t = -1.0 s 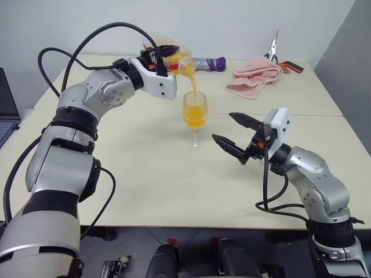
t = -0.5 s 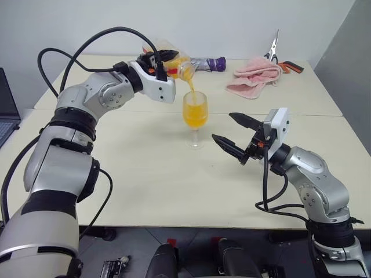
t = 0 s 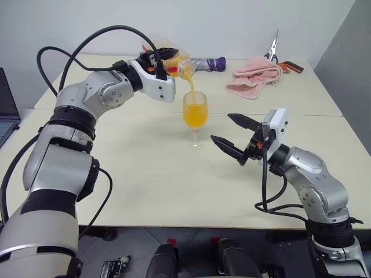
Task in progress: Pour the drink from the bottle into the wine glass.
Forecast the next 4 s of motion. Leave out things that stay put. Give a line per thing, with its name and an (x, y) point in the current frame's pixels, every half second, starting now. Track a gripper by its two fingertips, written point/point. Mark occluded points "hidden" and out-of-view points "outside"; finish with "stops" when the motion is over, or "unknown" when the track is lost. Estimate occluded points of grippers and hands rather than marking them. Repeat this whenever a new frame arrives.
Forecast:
clear plastic bottle of orange drink: (167, 58) (167, 55) (168, 55) (170, 56) (162, 65) (137, 90) (112, 116) stops
left gripper: (179, 50)/(169, 65) (179, 48)/(169, 64) (179, 47)/(170, 63) (180, 47)/(172, 63) (173, 58)/(158, 63) (146, 85)/(123, 81) (118, 109)/(93, 110) (120, 116)/(84, 117) (118, 119)/(83, 120)
right gripper: (227, 115)/(210, 136) (227, 115)/(210, 136) (227, 115)/(210, 136) (227, 115)/(210, 136) (224, 115)/(207, 137) (208, 123)/(194, 148) (191, 132)/(180, 159) (190, 128)/(178, 155) (199, 131)/(186, 158)

